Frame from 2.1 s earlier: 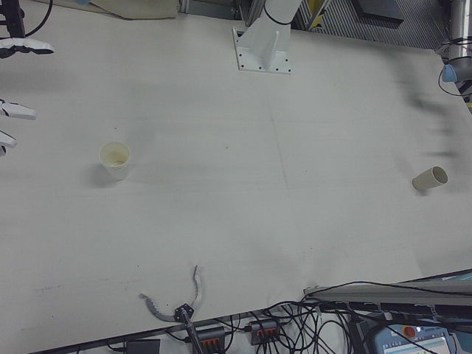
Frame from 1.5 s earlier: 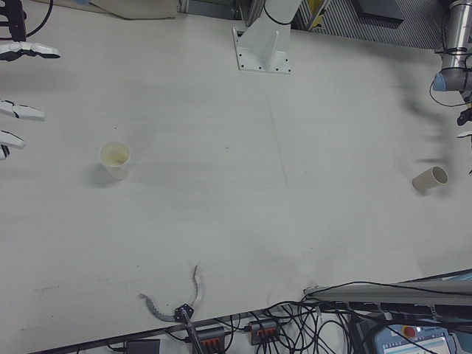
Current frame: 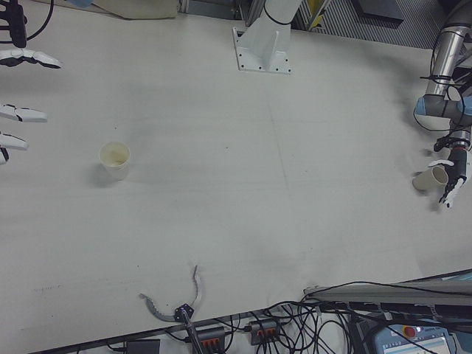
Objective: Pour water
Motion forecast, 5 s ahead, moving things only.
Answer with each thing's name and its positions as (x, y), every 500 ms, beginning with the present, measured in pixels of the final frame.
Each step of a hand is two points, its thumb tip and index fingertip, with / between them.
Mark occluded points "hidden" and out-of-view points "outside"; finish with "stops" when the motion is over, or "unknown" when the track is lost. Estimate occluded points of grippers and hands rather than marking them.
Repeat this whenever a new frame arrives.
stacked white paper cups: (115, 160) (115, 160) (115, 160) (115, 160) (115, 160) (115, 160) (115, 160) (115, 160) (124, 154) (132, 147) (144, 131)
beige paper cup: (430, 178) (429, 178) (428, 178) (428, 178) (431, 177) (432, 176) (433, 175) (434, 173) (435, 172) (436, 170) (433, 167)
left robot hand: (61, 66)/(47, 118) (61, 65)/(47, 119) (61, 64)/(46, 120) (62, 67)/(46, 124) (67, 86)/(50, 141) (74, 102)/(56, 158) (82, 118)/(63, 173) (91, 133)/(70, 187) (112, 136)/(103, 177) (134, 138)/(137, 167) (148, 124)/(154, 152)
right robot hand: (428, 165)/(440, 201) (423, 168)/(434, 195) (417, 170)/(428, 189) (414, 172)/(424, 183) (418, 171)/(429, 182) (420, 169)/(431, 181) (420, 168)/(432, 179) (420, 166)/(432, 178) (422, 164)/(434, 176) (423, 162)/(436, 174) (420, 159)/(432, 171)

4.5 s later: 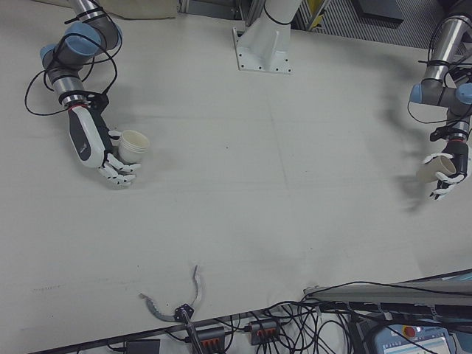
stacked white paper cups: (133, 147) (145, 130) (158, 113) (167, 100) hidden hidden hidden hidden (315, 52) (223, 49) (150, 46)
beige paper cup: (436, 170) (432, 167) (429, 164) (419, 159) (386, 145) (359, 132) (347, 124) (335, 115) (343, 115) (394, 134) (434, 150)
left robot hand: (136, 139)/(140, 166) (150, 123)/(155, 151) (164, 108)/(170, 136) (175, 95)/(181, 124) outside outside outside outside (317, 47)/(333, 68) (225, 48)/(238, 76) (153, 48)/(164, 83)
right robot hand: (423, 162)/(436, 174) (420, 159)/(432, 171) (416, 156)/(428, 168) (407, 150)/(417, 162) (376, 135)/(380, 145) (351, 122)/(350, 132) (339, 113)/(335, 123) (328, 104)/(319, 115) (335, 104)/(327, 116) (385, 125)/(387, 137) (423, 142)/(434, 153)

